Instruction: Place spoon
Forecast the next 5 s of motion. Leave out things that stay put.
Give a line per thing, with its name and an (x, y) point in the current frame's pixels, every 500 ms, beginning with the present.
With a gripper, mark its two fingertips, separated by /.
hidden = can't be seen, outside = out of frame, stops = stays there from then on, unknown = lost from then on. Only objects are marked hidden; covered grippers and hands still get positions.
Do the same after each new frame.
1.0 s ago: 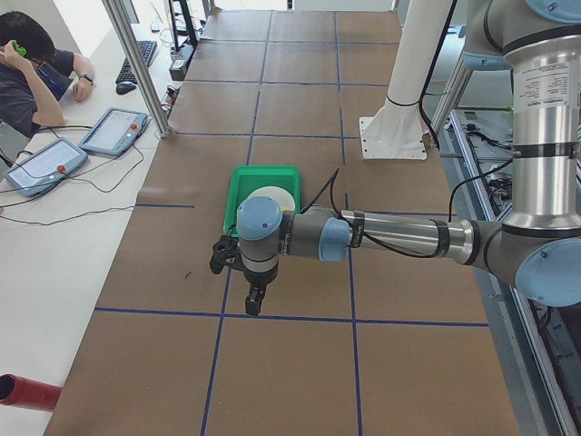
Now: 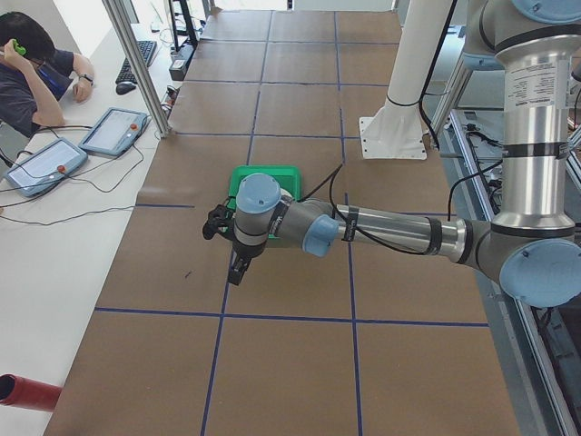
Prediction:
black robot gripper: (232, 285)/(235, 282) (235, 238)/(237, 235) (248, 209)/(250, 206) (256, 208)/(258, 205) (262, 209)/(264, 205) (264, 212)/(266, 208) (265, 213)/(267, 209) (266, 213)/(267, 208) (267, 213)/(268, 208) (268, 210)/(269, 206) (270, 208)/(271, 204)

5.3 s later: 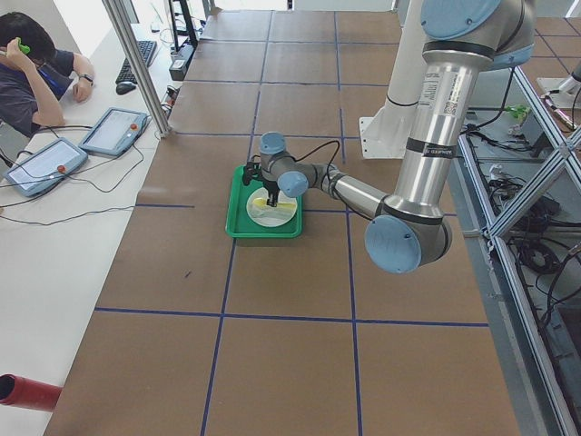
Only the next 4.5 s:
yellow spoon: (274, 203) (272, 191) (269, 179) stops
black robot gripper: (271, 206)/(272, 203) (271, 194)/(272, 190) (270, 182)/(271, 178) (268, 180)/(269, 176) (266, 181)/(266, 177) (251, 203)/(253, 200) (235, 233)/(238, 230) (248, 269)/(250, 265) (260, 304)/(262, 301) (269, 330)/(271, 326)

